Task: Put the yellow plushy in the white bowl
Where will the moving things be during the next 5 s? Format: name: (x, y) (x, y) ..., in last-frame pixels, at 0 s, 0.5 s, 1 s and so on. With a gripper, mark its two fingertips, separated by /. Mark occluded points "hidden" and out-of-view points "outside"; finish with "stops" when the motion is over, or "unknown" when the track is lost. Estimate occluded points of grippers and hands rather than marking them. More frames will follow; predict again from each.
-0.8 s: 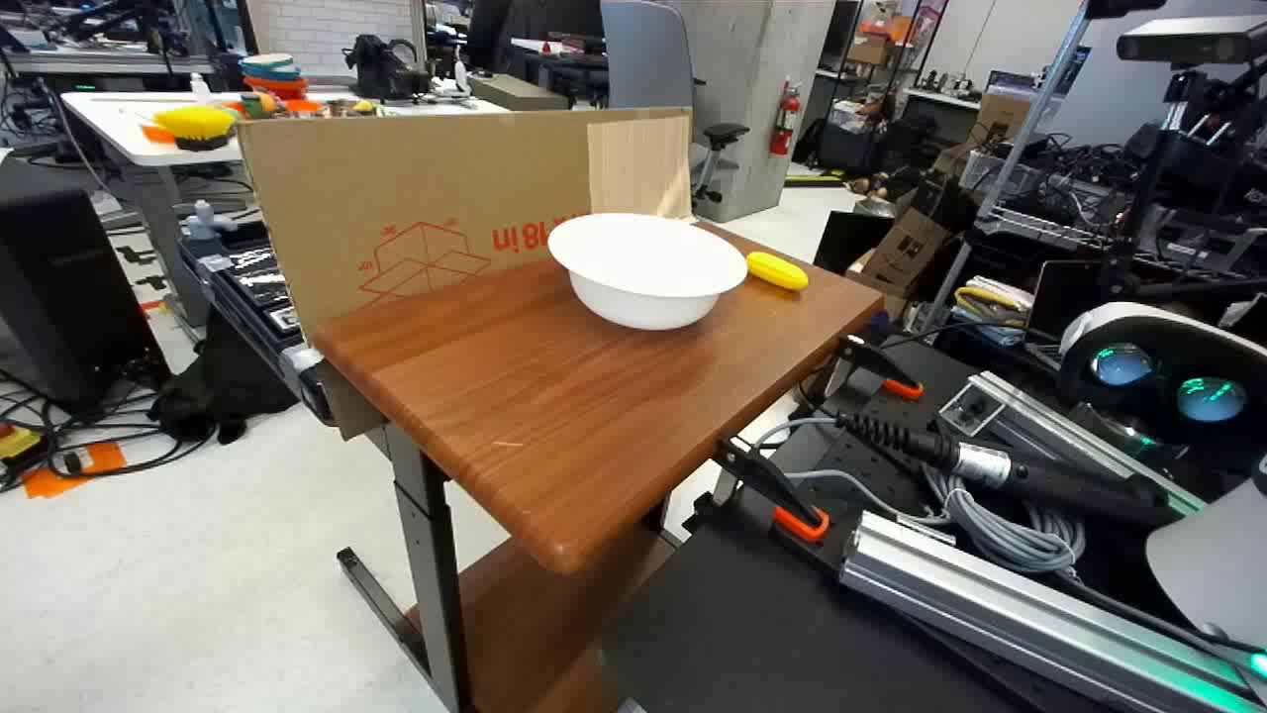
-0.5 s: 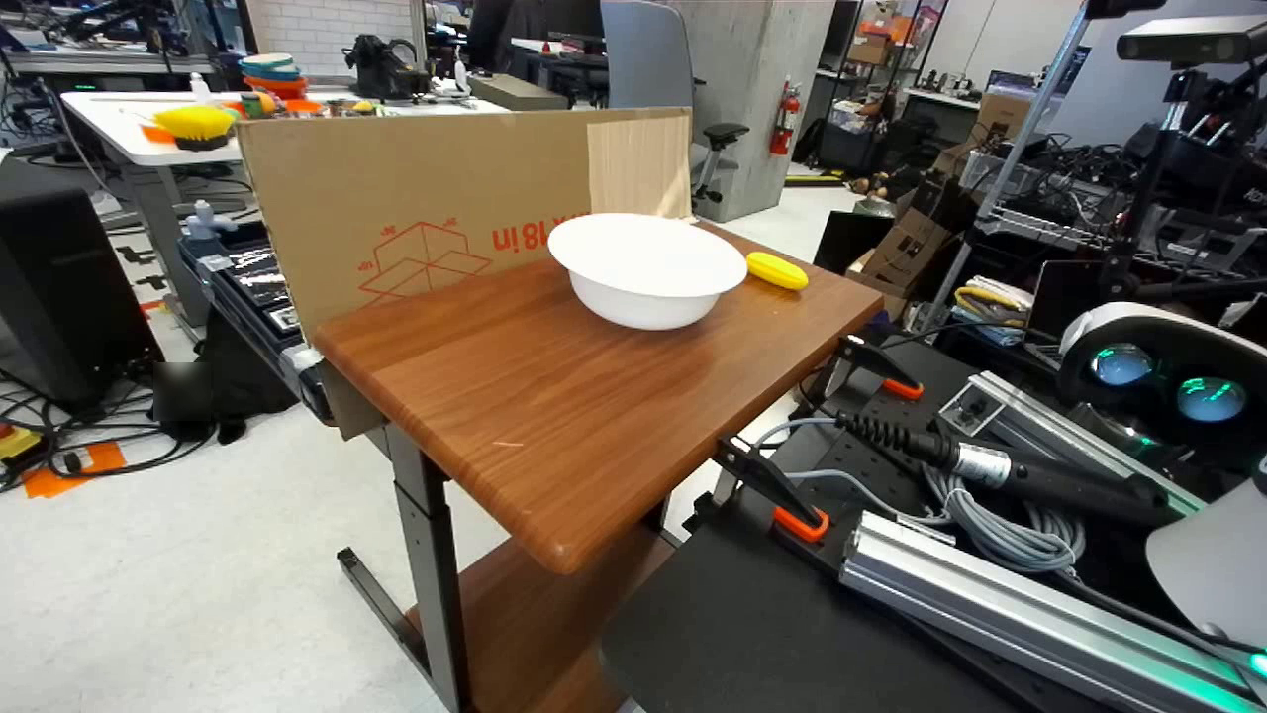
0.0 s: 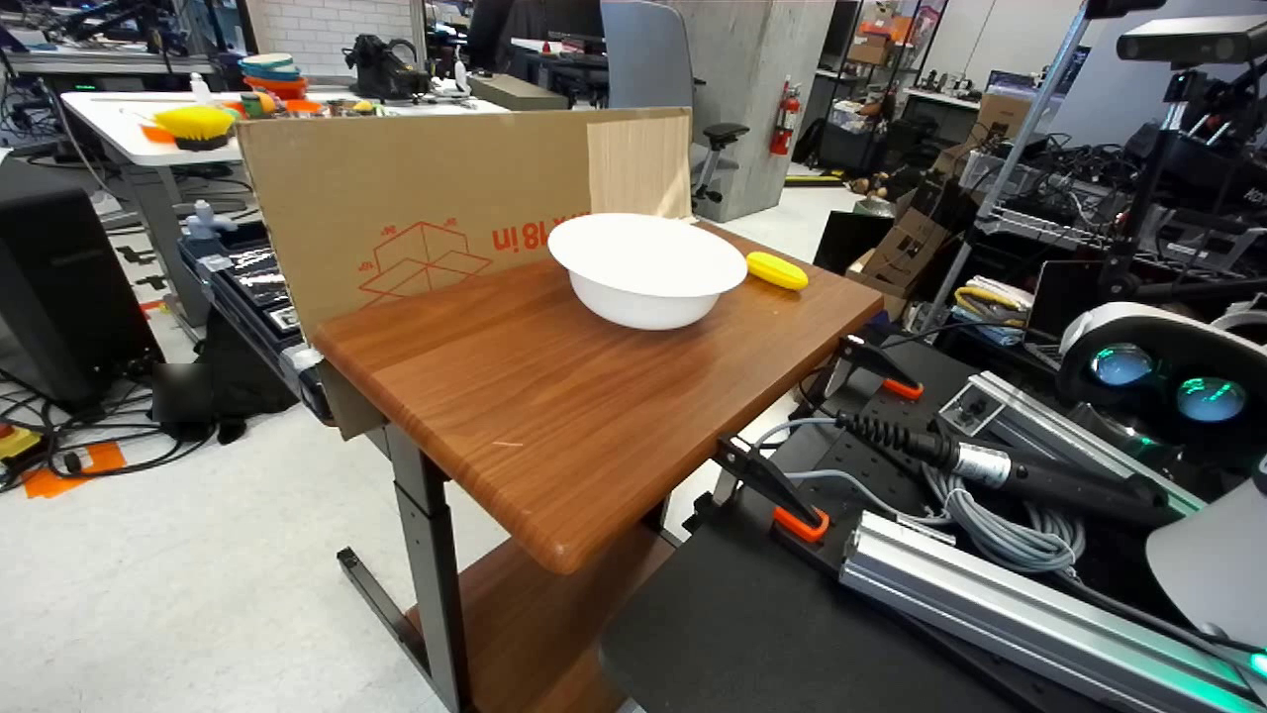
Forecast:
yellow corn plushy: (776, 269) (776, 269) (776, 269) (776, 269) (776, 269) (776, 269) (776, 269) (776, 269) (785, 262) (765, 194) (684, 96)
gripper: (1105, 16)/(1133, 12) (1105, 17)/(1132, 14) (976, 26)/(991, 37) (836, 122)/(822, 124) (788, 190)/(757, 196) (819, 209)/(784, 214) (826, 249)/(791, 256) (799, 259)/(763, 268) (789, 268)/(773, 272) (757, 195)/(745, 196) (663, 89)/(647, 86)

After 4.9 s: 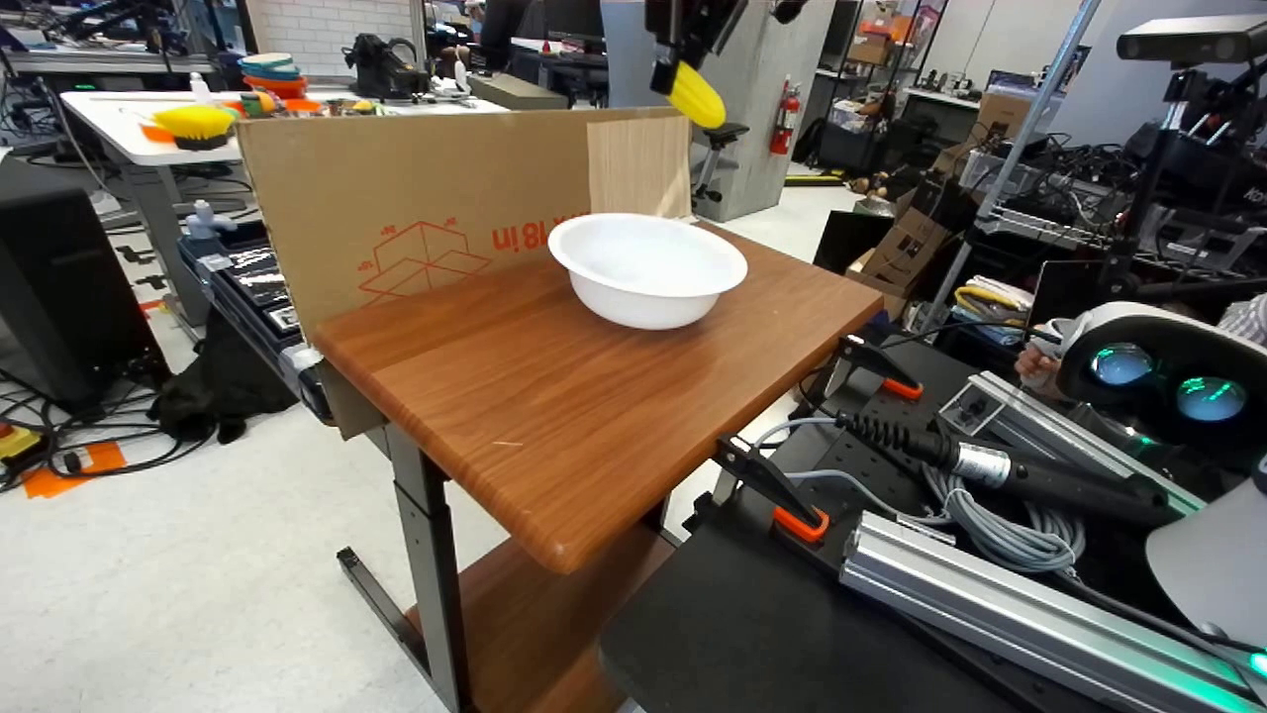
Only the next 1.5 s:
yellow corn plushy: (693, 93) (629, 118) (638, 182) (643, 248)
gripper: (679, 96)/(663, 94) (609, 110)/(589, 108) (632, 190)/(613, 191) (657, 212)/(631, 214)

